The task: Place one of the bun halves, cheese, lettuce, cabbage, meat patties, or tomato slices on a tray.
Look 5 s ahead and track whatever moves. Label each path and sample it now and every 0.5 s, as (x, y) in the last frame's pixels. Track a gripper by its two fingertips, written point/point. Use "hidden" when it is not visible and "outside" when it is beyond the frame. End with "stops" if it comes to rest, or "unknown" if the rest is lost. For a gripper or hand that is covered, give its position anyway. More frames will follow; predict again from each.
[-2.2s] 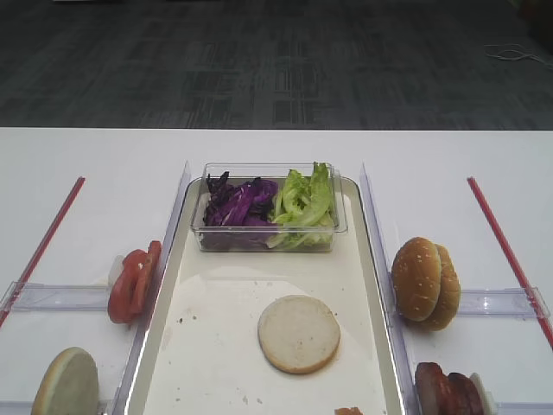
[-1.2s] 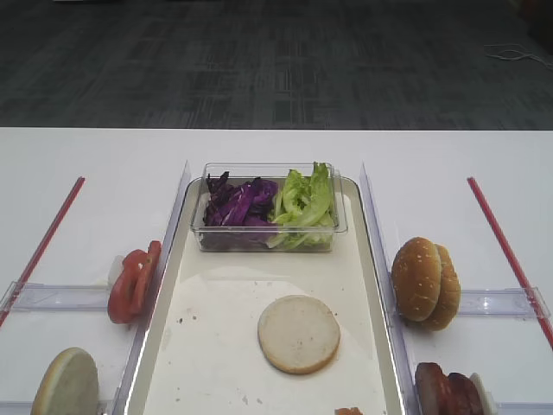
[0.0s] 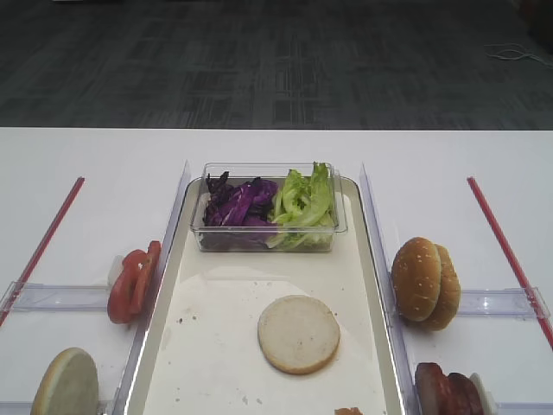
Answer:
robot's left gripper: outside outside outside/(3, 140) outside/(13, 136) (50, 169)/(80, 167) (89, 206)/(118, 205) (109, 230)/(137, 228) (122, 258)/(149, 258) (132, 271)/(158, 271) (140, 276)/(165, 276) (139, 277)/(156, 278)

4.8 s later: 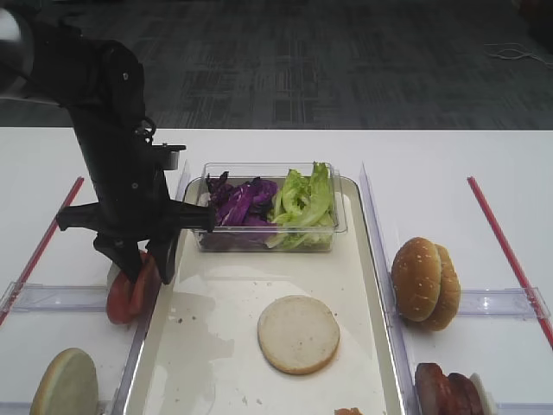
red tomato slices: (144, 278) (140, 277) (139, 264) (141, 245) (145, 224) (152, 251) (207, 316) (264, 310) (296, 307) (306, 304) (311, 307)
robot's left gripper: (141, 278)/(166, 278) (141, 278)/(143, 278) (136, 279)/(138, 280) (141, 247)/(143, 247) (147, 219)/(149, 219) (151, 250)/(153, 250) (208, 319)/(210, 319) (266, 312)/(268, 312) (303, 308)/(304, 307) (308, 305)/(309, 304) (311, 311)/(312, 310)

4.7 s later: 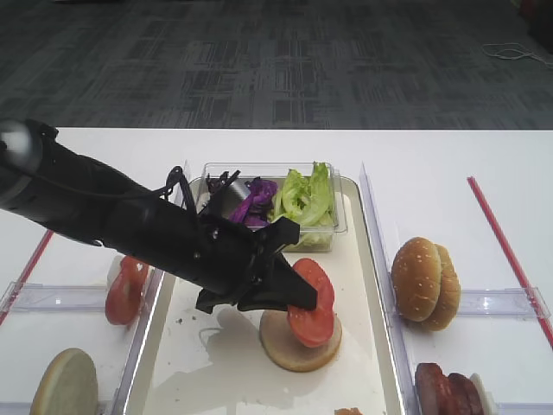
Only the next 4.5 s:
red tomato slices: (311, 303) (311, 310) (311, 316) (308, 318) (306, 321) (304, 322) (292, 326) stops
robot's left gripper: (313, 304)/(315, 303) (311, 315)/(313, 314) (314, 316)/(315, 315) (310, 319)/(319, 312) (308, 317)/(325, 303) (298, 317)/(317, 306) (272, 307)/(293, 300) (241, 273)/(264, 271) (202, 227)/(225, 228) (147, 191)/(171, 192)

